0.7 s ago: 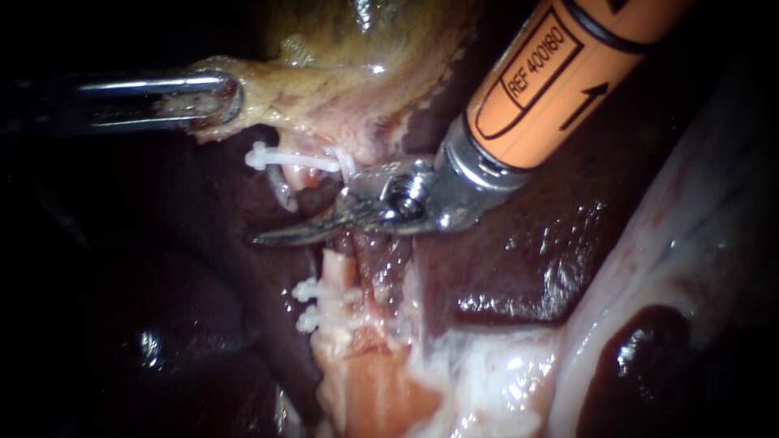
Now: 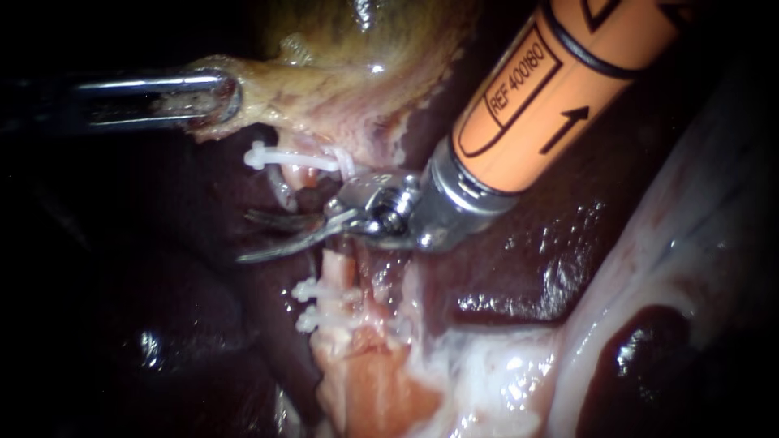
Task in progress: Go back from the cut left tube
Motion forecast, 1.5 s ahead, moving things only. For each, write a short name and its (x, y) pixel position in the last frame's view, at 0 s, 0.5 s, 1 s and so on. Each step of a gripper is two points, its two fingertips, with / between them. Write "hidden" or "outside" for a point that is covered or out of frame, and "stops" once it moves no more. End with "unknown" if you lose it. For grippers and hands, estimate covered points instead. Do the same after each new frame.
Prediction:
white surgical clip: (298, 158) (298, 158) (306, 164) (315, 170)
left gripper: (239, 94)/(236, 106) (239, 94)/(236, 106) (251, 99)/(248, 111) (263, 104)/(259, 117)
right gripper: (245, 215)/(235, 259) (363, 226)/(363, 302) (445, 205)/(444, 281) (528, 183)/(525, 260)

